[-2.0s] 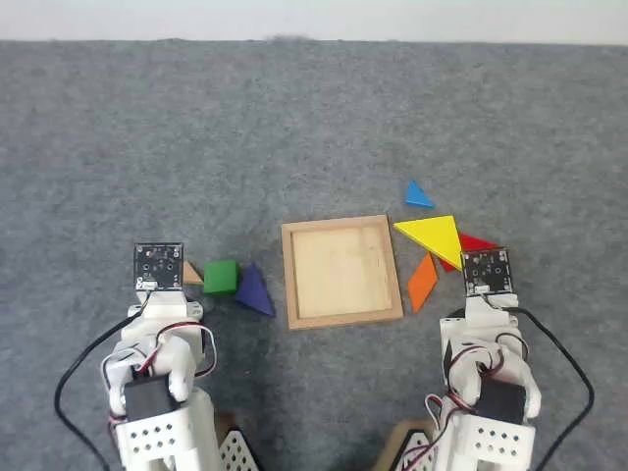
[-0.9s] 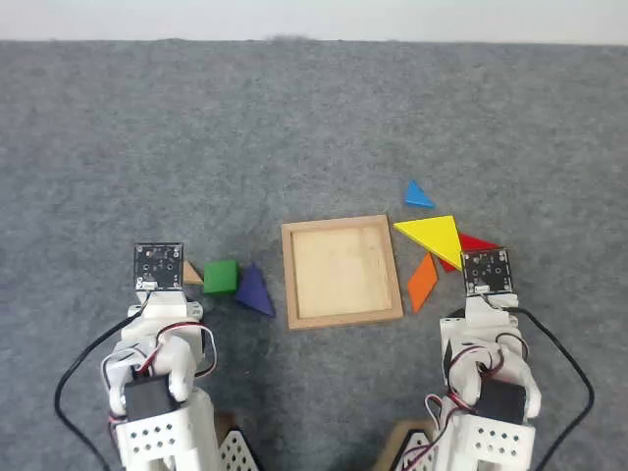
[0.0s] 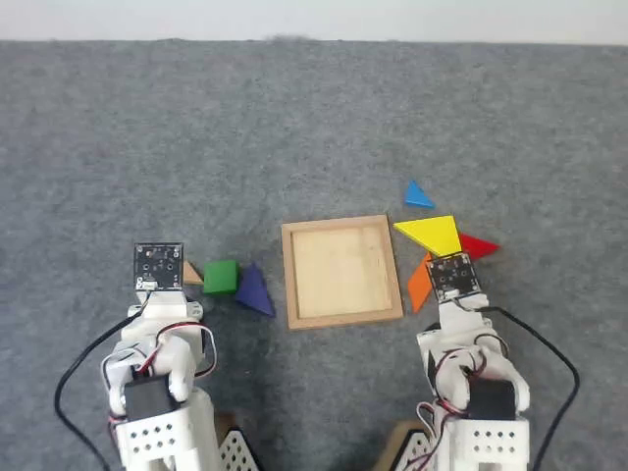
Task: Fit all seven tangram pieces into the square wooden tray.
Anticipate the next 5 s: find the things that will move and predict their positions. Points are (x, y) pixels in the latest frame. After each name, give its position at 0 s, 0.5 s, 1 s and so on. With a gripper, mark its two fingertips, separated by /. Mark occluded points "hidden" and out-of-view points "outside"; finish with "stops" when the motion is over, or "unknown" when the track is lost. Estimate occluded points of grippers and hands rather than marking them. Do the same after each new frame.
large yellow triangle: (437, 237) (437, 237) (440, 236) (444, 234) (449, 231) (457, 225) (458, 219) (459, 219) (460, 226) (460, 246) (459, 264)
right gripper: (447, 295)/(455, 293) (442, 284)/(449, 280) (440, 272)/(452, 257) (438, 260)/(454, 234) (440, 250)/(459, 215) (451, 244)/(468, 212) (451, 236)/(469, 205) (452, 232)/(470, 202) (458, 223)/(474, 198) (465, 218)/(480, 197) (468, 216)/(481, 197)

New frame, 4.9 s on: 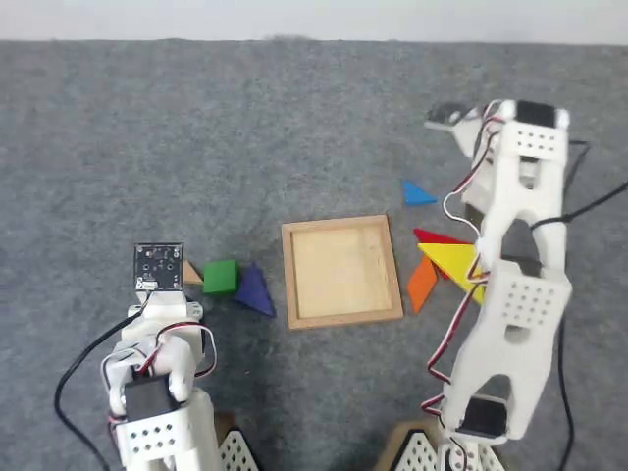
large yellow triangle: (459, 264) (461, 265) (471, 273) (482, 280) (489, 288) (489, 288) (489, 288) (502, 270) stops
large red triangle: (454, 249) (455, 249) (461, 250) (467, 250) (470, 252) (472, 250) (472, 249) (470, 247) (465, 245) stops
right gripper: (473, 218)/(487, 198) (456, 215)/(470, 197) (461, 238)/(477, 220) (466, 261)/(483, 243) (476, 274)/(496, 258) (477, 274)/(503, 264) (473, 276)/(508, 269) (481, 261)/(521, 259) (490, 262)/(530, 262) (491, 260)/(530, 259) (490, 257)/(528, 254)

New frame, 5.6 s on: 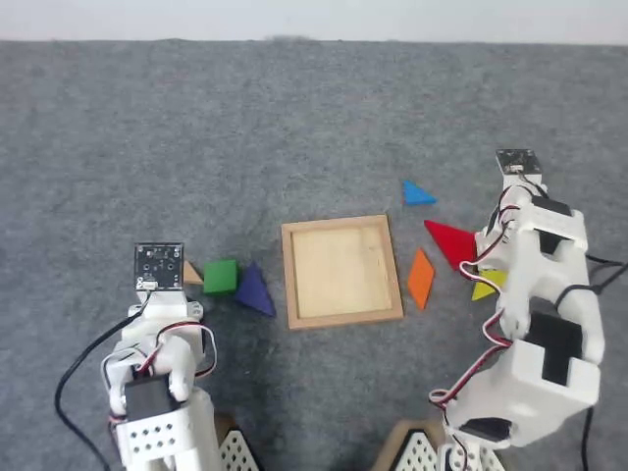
large yellow triangle: (500, 266) (509, 257) (483, 254) (457, 251) (413, 257) (368, 262) (348, 271) (335, 281) (323, 284) (315, 278) (308, 273)
right gripper: (488, 252)/(525, 248) (490, 249)/(525, 245) (466, 248)/(500, 242) (442, 247)/(475, 238) (397, 257)/(429, 244) (352, 266)/(383, 250) (341, 275)/(372, 258) (338, 284)/(369, 267) (337, 284)/(368, 267) (339, 272)/(369, 256) (340, 264)/(369, 248)

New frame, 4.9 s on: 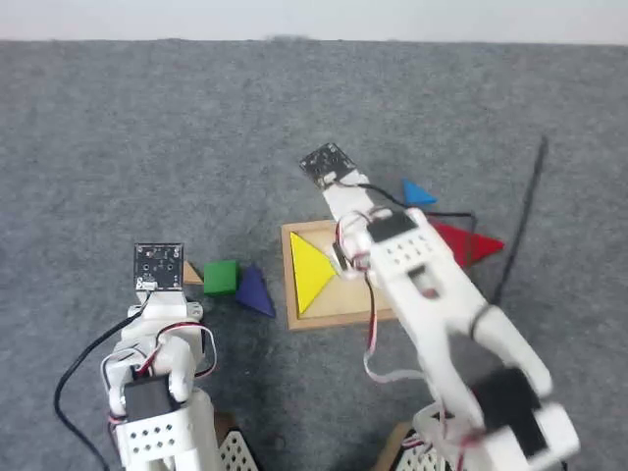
large red triangle: (460, 244) (460, 244) (460, 244) (460, 244) (460, 244) (460, 244) (440, 235) (428, 230) hidden hidden hidden
right gripper: (341, 262)/(370, 246) (338, 271)/(366, 253) (320, 281)/(344, 259) (391, 251)/(420, 238) (422, 263)/(445, 236) (454, 275)/(471, 235) (452, 259)/(469, 222) (438, 243)/(460, 212) (412, 238)/(446, 213) (404, 236)/(445, 216) (408, 232)/(449, 216)

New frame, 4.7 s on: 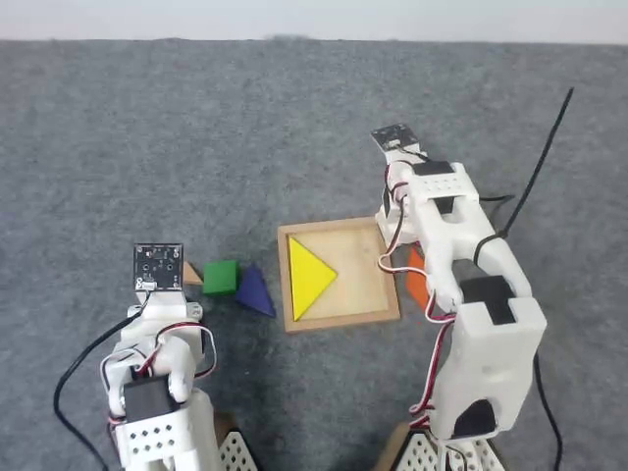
large red triangle: hidden (434, 228) (436, 227) (438, 225) (439, 223) (440, 224) (442, 223) (408, 208) (354, 218) (336, 242) (335, 244)
right gripper: (404, 235)/(446, 217) (410, 230)/(451, 216) (415, 224)/(453, 214) (417, 217)/(455, 210) (422, 214)/(458, 211) (423, 216)/(457, 216) (425, 213)/(460, 213) (390, 204)/(423, 196) (341, 233)/(359, 204) (332, 259)/(341, 227) (333, 247)/(344, 215)

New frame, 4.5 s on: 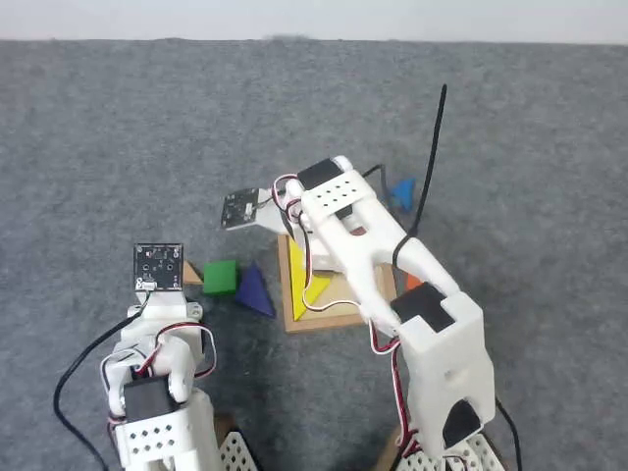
right gripper: (332, 259)/(341, 227) (333, 247)/(344, 215) (334, 235)/(347, 204) (332, 235)/(351, 215) (354, 259)/(368, 243) (371, 255)/(385, 243) (413, 257)/(432, 252) (409, 270)/(435, 265) (406, 273)/(434, 268) stops

